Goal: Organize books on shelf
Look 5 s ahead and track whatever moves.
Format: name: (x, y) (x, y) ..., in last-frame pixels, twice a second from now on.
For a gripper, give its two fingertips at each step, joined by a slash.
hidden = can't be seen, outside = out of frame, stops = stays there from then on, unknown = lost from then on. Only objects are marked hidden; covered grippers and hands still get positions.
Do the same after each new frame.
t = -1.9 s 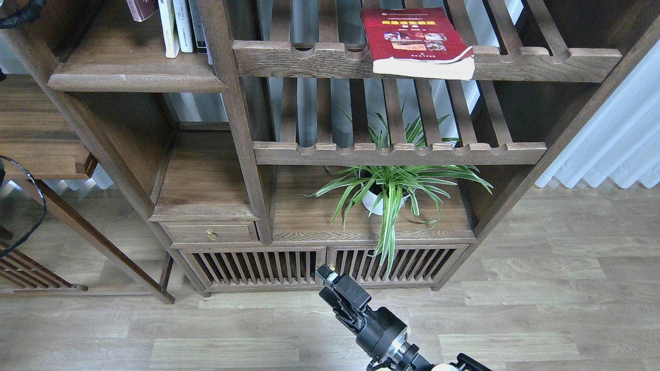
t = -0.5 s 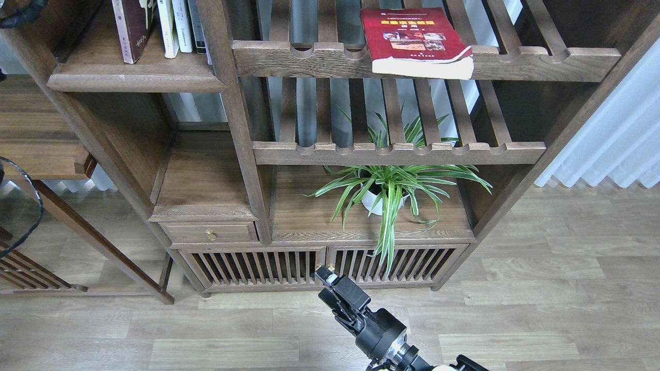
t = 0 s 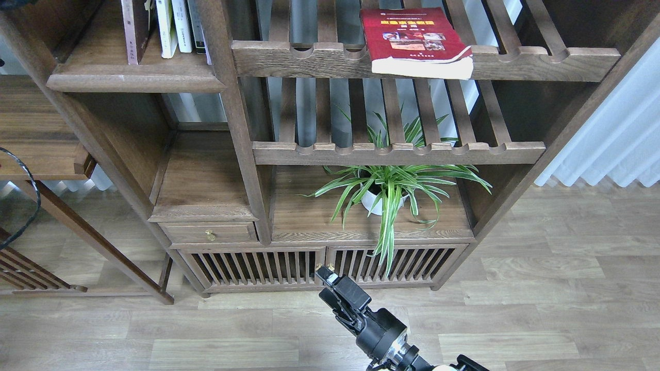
robot's left gripper: outside outside outside outside outside/(135, 43) (157, 97)/(191, 143) (184, 144)/(218, 184) (145, 169)/(182, 202) (119, 150)/(161, 179) stops
robot's right gripper: (336, 264)/(303, 294) (334, 267)/(301, 298) (334, 268)/(301, 299) (333, 262)/(300, 293) (330, 243)/(296, 274) (351, 212)/(314, 238) (360, 194)/(321, 218) (366, 146)/(321, 168) (374, 94)/(325, 114) (403, 64)/(350, 83) (423, 56)/(368, 71)

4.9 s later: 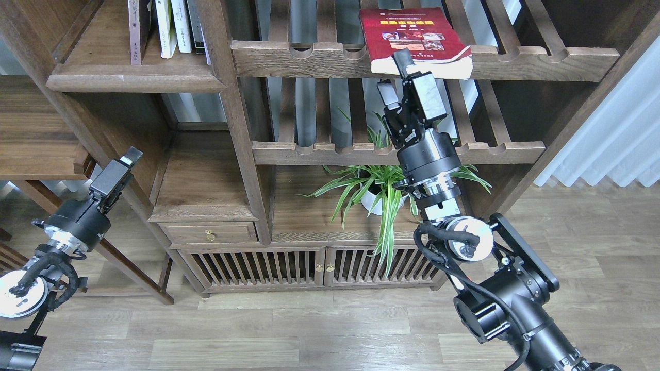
red paperback book: (417, 42) (417, 42) (417, 42) (419, 37) (426, 25) (435, 19) (441, 64) (420, 185) (347, 204) (295, 220) (288, 234)
robot's left gripper: (118, 146)/(162, 175) (120, 143)/(164, 172) (119, 142)/(163, 171) (117, 141)/(162, 170) (110, 138)/(155, 167) (105, 140)/(152, 168) (108, 142)/(154, 169) (146, 176)/(186, 201) (207, 223)/(243, 239) (224, 194)/(261, 205) (243, 224)/(277, 242)
robot's right gripper: (418, 57)/(365, 73) (432, 53)/(377, 67) (440, 44)/(387, 56) (440, 37)/(398, 46) (424, 38)/(414, 40) (436, 20)/(433, 21) (450, 90)/(448, 90) (425, 197)/(423, 197) (355, 220)/(354, 221) (303, 232)/(302, 233) (294, 243)/(292, 245)

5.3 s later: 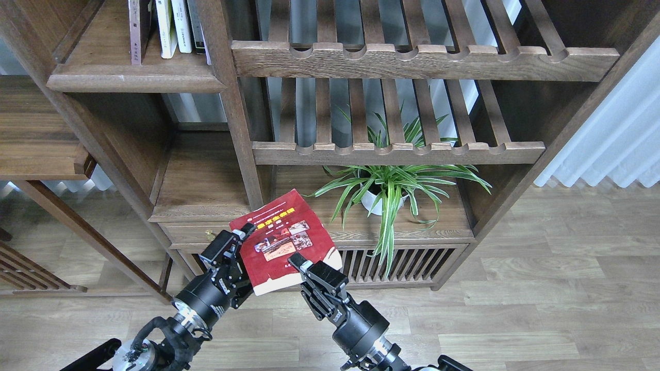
red paperback book: (285, 242) (293, 254) (298, 259) (297, 261) (297, 262) (301, 264) (299, 263) (294, 250) (278, 253) (254, 262) (207, 258)
robot's left gripper: (249, 230)/(282, 247) (283, 242)/(286, 244) (283, 243)/(301, 254) (272, 240)/(299, 256) (273, 241)/(304, 261) (300, 251)/(301, 252) (292, 255)/(292, 256) (281, 262)/(281, 262) (269, 266)/(269, 266) (245, 267)/(246, 268) (189, 265)/(189, 266)
robot's right gripper: (291, 254)/(289, 255) (284, 271)/(283, 272) (281, 278)/(280, 279) (281, 281)/(280, 282) (280, 285)/(278, 286) (278, 288)/(277, 289) (284, 280)/(282, 282) (303, 244)/(300, 245) (315, 237)/(301, 248) (332, 231)/(295, 261) (355, 230)/(319, 259)

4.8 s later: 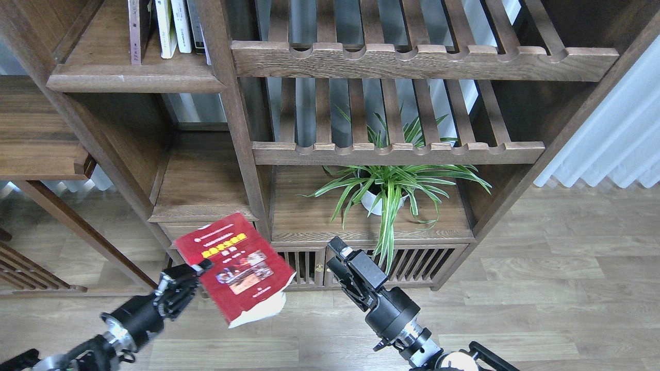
red paperback book: (234, 268) (169, 245) (85, 169) (57, 82) (64, 13) (67, 3) hidden hidden hidden hidden hidden
robot's left gripper: (215, 266)/(215, 267) (151, 240)/(152, 241) (44, 159)/(46, 160) (15, 73)/(17, 75) outside outside outside outside outside outside outside
robot's right gripper: (348, 234)/(312, 264) (381, 222)/(344, 247) (399, 230)/(360, 249) (391, 238)/(353, 260) (391, 239)/(353, 260) (392, 241)/(354, 262) (392, 241)/(354, 262) (391, 238)/(353, 259) (384, 211)/(345, 233) (389, 192)/(349, 212) (394, 192)/(353, 210)

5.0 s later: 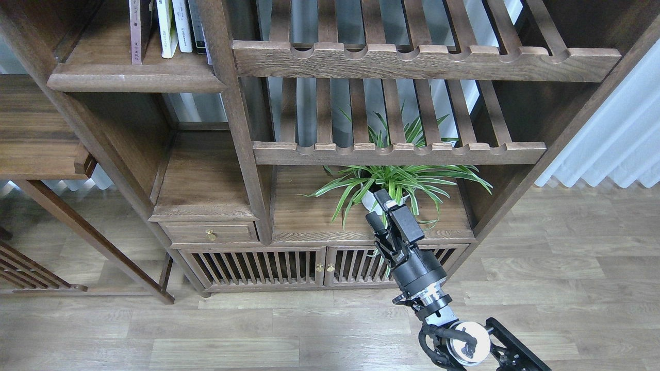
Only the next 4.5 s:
red paperback book: hidden hidden hidden (142, 2) (143, 2) (138, 6) (122, 13) (117, 13) (112, 14) (110, 15)
thin maroon book: (139, 25) (144, 25) (153, 23) (157, 23) (159, 23) (158, 23) (155, 24) (152, 24) stops
robot's left gripper: outside outside outside outside outside outside outside outside outside (53, 62)/(109, 106)
robot's right gripper: (394, 192)/(353, 210) (397, 194)/(357, 210) (399, 193)/(359, 208) (401, 192)/(361, 206) (406, 190)/(366, 203) (406, 190)/(365, 202) (404, 189)/(364, 202) (404, 189)/(364, 201) (401, 182)/(361, 195) (398, 180)/(357, 194)

